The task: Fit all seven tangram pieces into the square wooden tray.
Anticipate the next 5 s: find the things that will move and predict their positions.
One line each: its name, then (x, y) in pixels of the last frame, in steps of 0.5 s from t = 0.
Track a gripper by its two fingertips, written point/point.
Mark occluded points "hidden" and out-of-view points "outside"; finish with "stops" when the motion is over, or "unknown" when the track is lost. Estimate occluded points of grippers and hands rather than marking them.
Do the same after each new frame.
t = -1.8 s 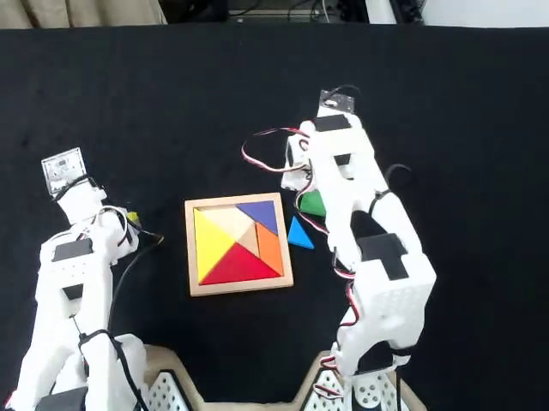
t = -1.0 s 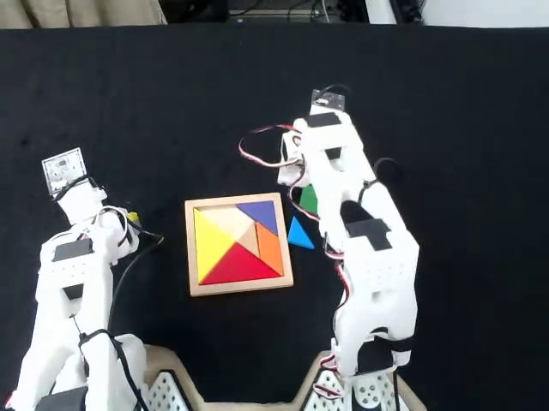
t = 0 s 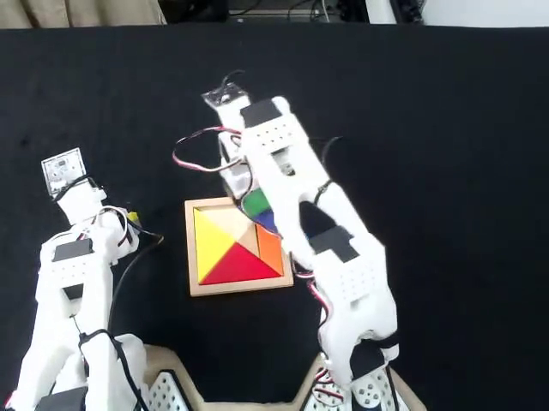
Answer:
green square piece: (256, 202) (239, 229) (238, 225) (240, 224) stops
right gripper: (249, 194)/(269, 197) (231, 222)/(250, 220) (232, 223)/(250, 217) (233, 223)/(251, 216) (234, 223)/(252, 214) (230, 217)/(252, 211) (230, 217)/(253, 211) (236, 208)/(260, 200) (261, 208)/(285, 198) (283, 228)/(307, 216) (303, 242)/(326, 229)

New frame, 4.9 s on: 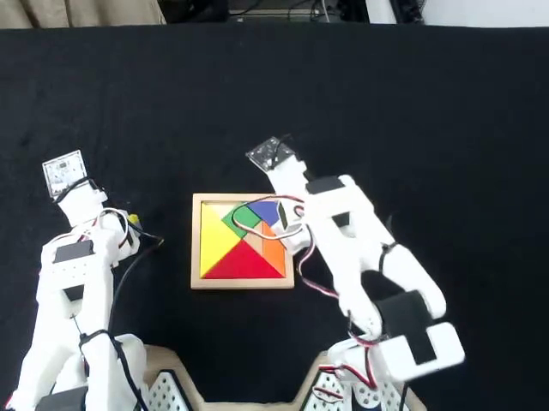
right gripper: (301, 243)/(324, 229) (313, 238)/(334, 229) (315, 238)/(334, 230) (311, 239)/(329, 231) (314, 238)/(332, 230) (313, 234)/(329, 226) (281, 224)/(291, 214) (232, 215)/(234, 201) (220, 214)/(221, 201) stops

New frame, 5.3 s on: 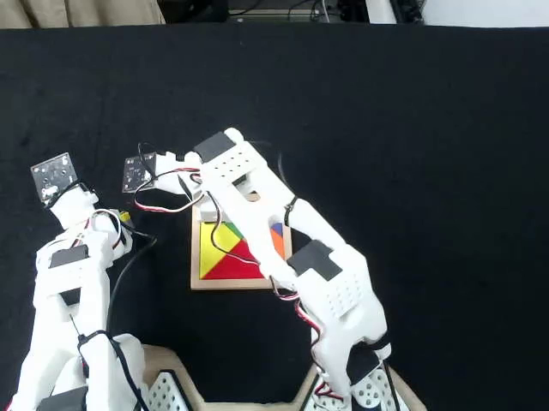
left gripper: (102, 225)/(128, 213) (102, 225)/(128, 213) (102, 225)/(128, 213) (75, 205)/(119, 197) (48, 184)/(111, 182) (95, 164)/(136, 159) (121, 224)/(156, 222) (127, 261)/(153, 264) (129, 269)/(153, 272) stops
right gripper: (220, 217)/(222, 199) (228, 205)/(233, 187) (307, 144)/(324, 133) (351, 169)/(365, 161) (395, 193)/(406, 190) (357, 167)/(365, 165) (355, 235)/(363, 233) (349, 270)/(356, 268) (348, 277)/(356, 275) stops

